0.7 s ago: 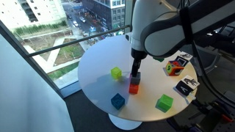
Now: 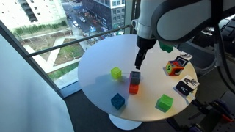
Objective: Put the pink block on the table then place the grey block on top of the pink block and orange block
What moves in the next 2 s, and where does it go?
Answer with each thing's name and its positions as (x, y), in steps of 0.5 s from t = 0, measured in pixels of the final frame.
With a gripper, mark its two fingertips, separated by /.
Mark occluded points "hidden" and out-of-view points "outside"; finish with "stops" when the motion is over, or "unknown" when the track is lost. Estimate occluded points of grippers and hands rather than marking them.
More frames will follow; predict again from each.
gripper: (143, 57)/(138, 68) (153, 57)/(147, 67) (166, 60)/(160, 70) (179, 56)/(173, 67) (184, 50)/(176, 60)

